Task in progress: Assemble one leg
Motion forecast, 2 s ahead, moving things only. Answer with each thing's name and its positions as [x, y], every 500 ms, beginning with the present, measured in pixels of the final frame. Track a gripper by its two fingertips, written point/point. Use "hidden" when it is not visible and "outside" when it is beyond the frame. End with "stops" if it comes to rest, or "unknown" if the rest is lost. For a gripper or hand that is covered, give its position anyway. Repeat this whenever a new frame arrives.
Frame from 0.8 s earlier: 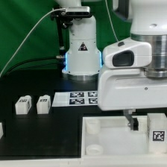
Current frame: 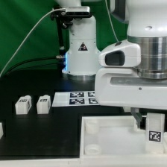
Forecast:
gripper: [147, 128]/[164, 130] [149, 126]/[162, 132] [153, 124]/[157, 132] [155, 123]/[155, 132] [157, 117]/[162, 134]

